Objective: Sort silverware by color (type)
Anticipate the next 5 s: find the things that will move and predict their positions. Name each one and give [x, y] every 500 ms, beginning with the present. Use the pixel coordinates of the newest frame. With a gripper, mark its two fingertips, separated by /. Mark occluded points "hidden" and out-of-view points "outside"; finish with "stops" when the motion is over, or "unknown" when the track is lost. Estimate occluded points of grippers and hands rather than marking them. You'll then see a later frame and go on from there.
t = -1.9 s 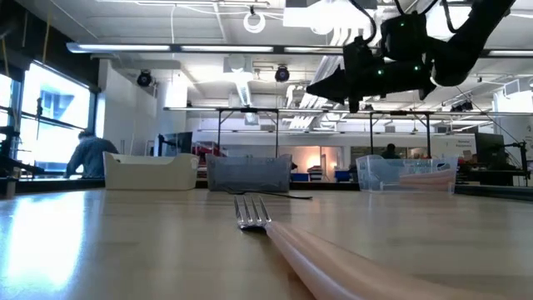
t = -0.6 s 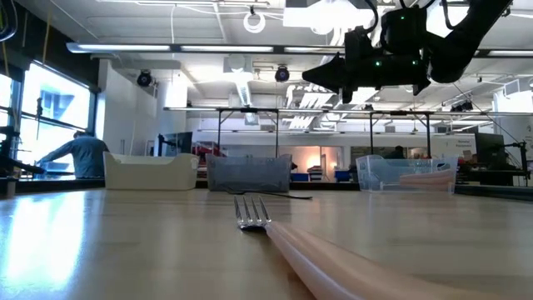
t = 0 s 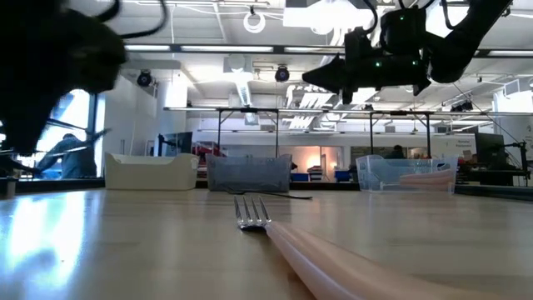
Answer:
dark metal fork: [46, 152] [181, 122] [224, 128] [248, 140] [247, 159] [242, 161] [264, 163] [257, 157] [254, 158] [258, 157] [263, 156]
grey translucent bin: [249, 172] [249, 172] [247, 172] [247, 172] [235, 172] [227, 172] [245, 172] stops
robot's left gripper: [15, 156]/[16, 156] [194, 117]/[194, 117] [237, 117]/[237, 117] [255, 136]/[255, 136] [244, 159]/[244, 159] [239, 161]/[239, 161] [265, 170]/[265, 170] [258, 154]/[258, 154] [253, 159]/[253, 159] [260, 157]/[260, 157] [264, 156]/[264, 156]
robot's right gripper: [303, 78]/[303, 78] [304, 89]/[304, 89] [304, 90]/[304, 90] [308, 94]/[308, 94] [316, 95]/[316, 95] [318, 95]/[318, 95] stops

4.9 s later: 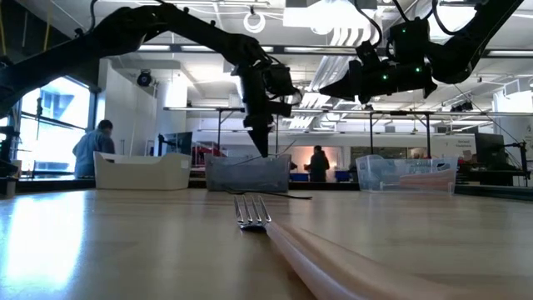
dark metal fork: [263, 156] [261, 158] [250, 169] [247, 181] stops
robot's left gripper: [265, 156]/[265, 156] [262, 158]/[262, 158] [252, 170]/[252, 170] [251, 170]/[249, 170] [250, 151]/[250, 151] [238, 141]/[238, 141] [220, 131]/[220, 131] [221, 123]/[221, 123] [221, 124]/[221, 124] [221, 124]/[221, 124] [218, 132]/[218, 132]
robot's right gripper: [320, 92]/[320, 92] [320, 94]/[320, 94] [320, 94]/[320, 94] [320, 94]/[320, 94] [320, 94]/[320, 94] [327, 89]/[327, 89] [351, 119]/[351, 119] [474, 131]/[474, 131] outside outside outside

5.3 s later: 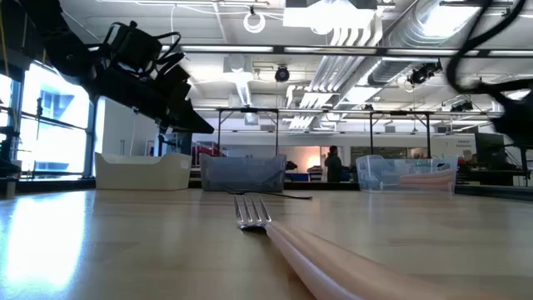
white-handled fork: hidden hidden hidden [187, 117] [184, 144] [181, 171] [179, 187] stops
robot's left gripper: [215, 131]/[216, 131] [191, 114]/[191, 114] [171, 89]/[171, 89] [160, 73]/[160, 73] [158, 89]/[158, 89] [156, 101]/[156, 101] [153, 151]/[154, 150] [159, 167]/[170, 162] [156, 183]/[171, 181] [154, 193]/[168, 193] [159, 191]/[164, 191]
robot's right gripper: outside [349, 162]/[350, 162] [230, 103]/[230, 104] [187, 103]/[187, 103] [173, 93]/[173, 93] [205, 109]/[205, 109] [260, 123]/[260, 123] [302, 89]/[302, 89] [309, 94]/[309, 94] stops

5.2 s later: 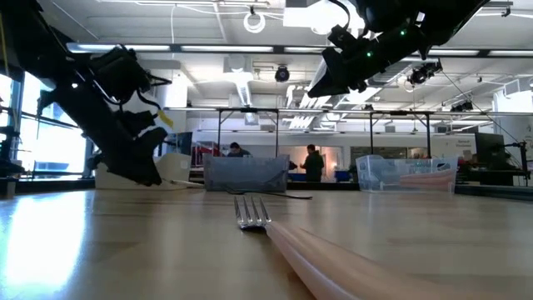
dark metal fork: [268, 194] [268, 194] [268, 194] [268, 194] [268, 194] [268, 194] [268, 194] [268, 194] [269, 193] [271, 188] [256, 149]
white-handled fork: [177, 182] [164, 169] [151, 156] [150, 157] hidden hidden hidden hidden hidden hidden hidden
robot's left gripper: [154, 186]/[160, 185] [148, 136]/[154, 135] [141, 122]/[146, 123] [141, 154]/[144, 155] [137, 158]/[144, 161] [152, 131]/[158, 131] [175, 104]/[176, 103] [169, 118]/[171, 117] stops
robot's right gripper: [309, 96]/[309, 96] [309, 96]/[309, 96] [309, 96]/[309, 96] [308, 95]/[308, 95] [308, 95]/[308, 95] [302, 99]/[302, 99] [281, 123]/[286, 127] [252, 163]/[261, 165] [245, 190]/[256, 190] [257, 194]/[258, 194] [234, 149]/[234, 149]

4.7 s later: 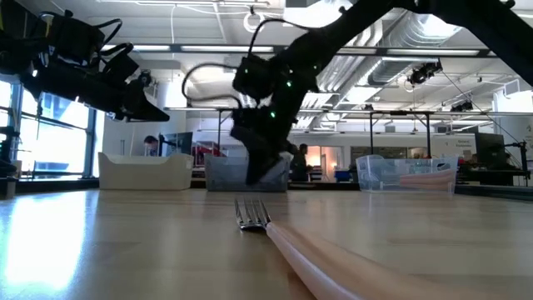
dark metal fork: [272, 186] [246, 125] [248, 138] [249, 151] [250, 159] [252, 169] [252, 176] stops
robot's right gripper: [253, 185]/[254, 185] [230, 124]/[231, 124] [241, 138]/[241, 138] [241, 151]/[242, 151] [242, 160]/[242, 160] [242, 162]/[245, 163] [256, 148]/[257, 148] [259, 170]/[259, 170] [260, 170]/[260, 170] [245, 134]/[245, 134] [232, 145]/[232, 145]

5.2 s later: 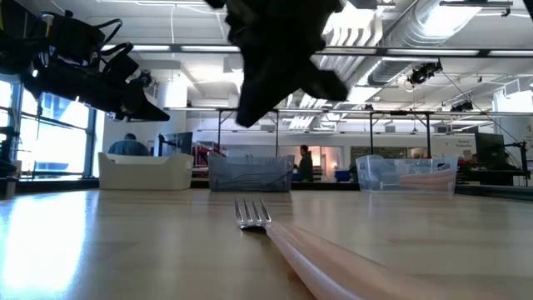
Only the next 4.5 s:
pink-handled fork: [333, 265] [333, 265] [343, 264] [395, 258] [409, 246] [415, 232] [383, 155] [392, 140] [414, 146] [408, 167]
robot's left gripper: [170, 118]/[171, 118] [169, 123]/[170, 123] [169, 125]/[169, 125] [168, 126]/[169, 126] [168, 126]/[169, 126] [168, 128]/[168, 128] [167, 130]/[167, 129] [164, 136]/[164, 136] stops
robot's right gripper: [249, 127]/[249, 127] [318, 121]/[330, 128] [288, 208]/[326, 219] [305, 227]/[334, 231] [319, 172]/[341, 174] [341, 226]/[355, 225] [328, 168]/[329, 168] [351, 114]/[352, 113] [392, 151]/[392, 150] [388, 174]/[388, 174]

